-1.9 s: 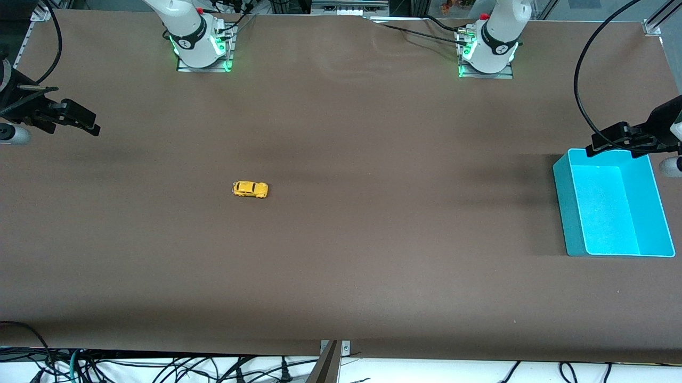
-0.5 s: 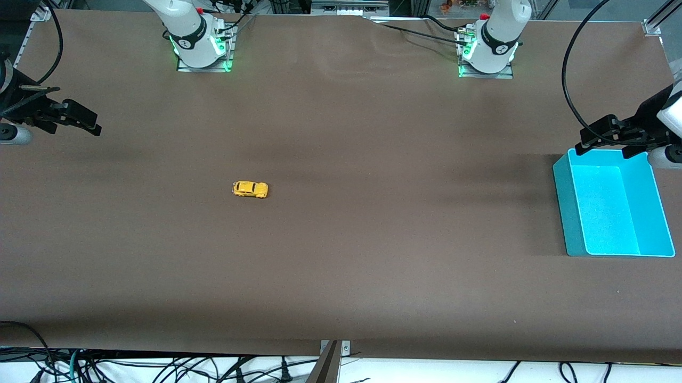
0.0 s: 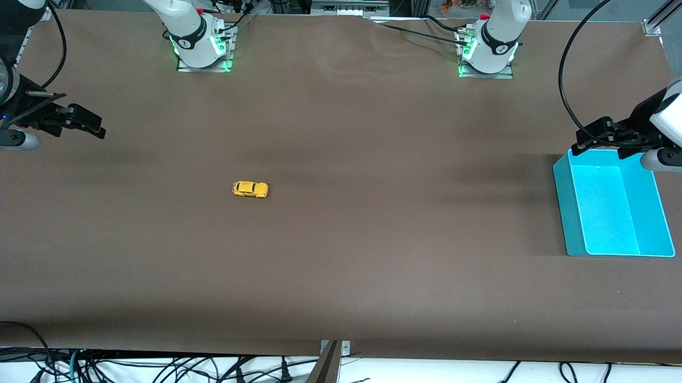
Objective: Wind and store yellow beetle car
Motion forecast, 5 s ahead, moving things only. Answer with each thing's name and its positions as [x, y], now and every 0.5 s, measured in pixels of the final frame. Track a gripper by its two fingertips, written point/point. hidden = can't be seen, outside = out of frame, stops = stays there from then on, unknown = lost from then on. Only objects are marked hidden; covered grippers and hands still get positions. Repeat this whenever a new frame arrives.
yellow beetle toy car: [250, 189] [250, 189] [250, 189] [250, 189] [250, 189] [250, 189] [250, 189] [250, 189] [250, 189] [250, 189] [233, 188]
robot's left gripper: [575, 151]/[617, 154] [575, 151]/[617, 154] [576, 151]/[618, 154] [577, 151]/[619, 154] [574, 154]/[616, 156] [575, 154]/[616, 157] [575, 154]/[616, 157] [576, 157]/[618, 159] [582, 173]/[621, 173] [563, 195]/[599, 194] [554, 201]/[589, 201]
robot's right gripper: [62, 133]/[102, 135] [66, 134]/[106, 136] [72, 133]/[111, 134] [122, 141]/[160, 130] [188, 168]/[214, 145] [215, 185]/[226, 158] [231, 198]/[238, 172] [243, 199]/[248, 174] [248, 196]/[251, 178] [248, 194]/[250, 182] [236, 194]/[237, 182]

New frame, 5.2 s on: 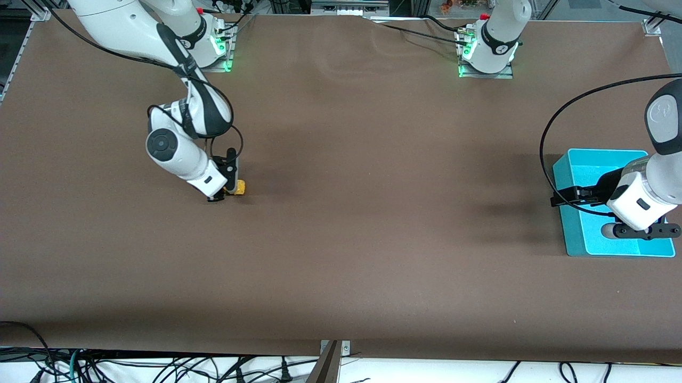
yellow beetle toy car: [228, 187] [211, 187] [194, 187] [181, 187] [172, 186] [174, 184] [200, 178] [311, 182] [462, 186] [528, 187] [528, 187]
robot's left gripper: [553, 201]/[589, 201] [545, 200]/[580, 201] [537, 201]/[572, 203] [530, 206]/[563, 207] [530, 196]/[561, 210] [540, 165]/[567, 192] [538, 154]/[558, 183] [529, 152]/[548, 181] [523, 154]/[538, 184] [529, 163]/[534, 194] [525, 167]/[528, 194]
robot's right gripper: [226, 194]/[226, 182] [208, 194]/[208, 182] [190, 194]/[191, 182] [176, 194]/[177, 181] [169, 194]/[170, 181] [171, 190]/[171, 174] [168, 188]/[165, 162] [154, 189]/[154, 161] [135, 194]/[144, 165] [111, 191]/[128, 164] [83, 201]/[107, 173]

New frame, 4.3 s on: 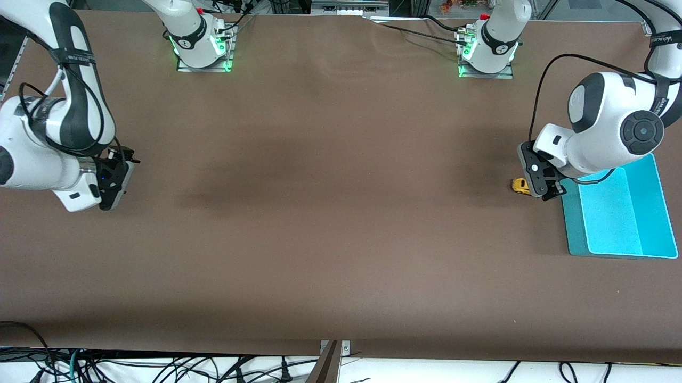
yellow beetle toy car: [529, 187] [528, 187] [528, 187] [527, 187] [527, 187] [527, 189] [527, 189] [537, 187] [567, 185] [601, 183] [609, 187]
robot's left gripper: [524, 159]/[534, 190] [530, 166]/[534, 195] [527, 168]/[528, 194] [530, 172]/[533, 197] [530, 176]/[533, 201] [529, 182]/[530, 197] [529, 184]/[530, 196] [537, 181]/[538, 194] [575, 169]/[575, 184] [617, 170]/[617, 184] [610, 184]/[611, 197]
robot's right gripper: [123, 190]/[136, 162] [96, 198]/[116, 169] [73, 198]/[101, 172] [62, 163]/[98, 148] [60, 144]/[97, 141] [48, 142]/[87, 146] [36, 138]/[76, 143] [40, 136]/[80, 140] [49, 137]/[90, 140] stops

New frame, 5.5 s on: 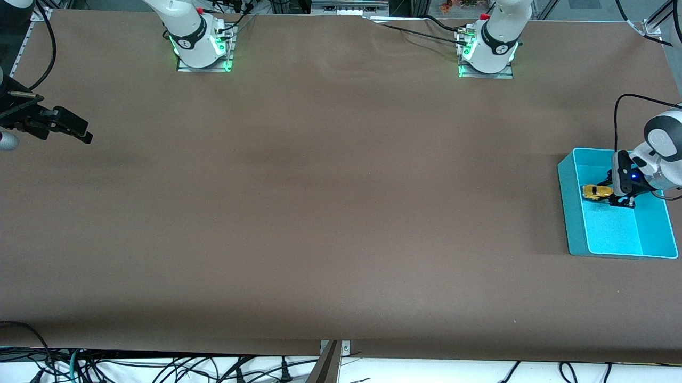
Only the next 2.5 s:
robot's left gripper: [600, 187]/[601, 200] [608, 180]/[613, 203] [576, 164]/[597, 191] [552, 138]/[590, 150] [596, 130]/[640, 137] [576, 122]/[616, 129]

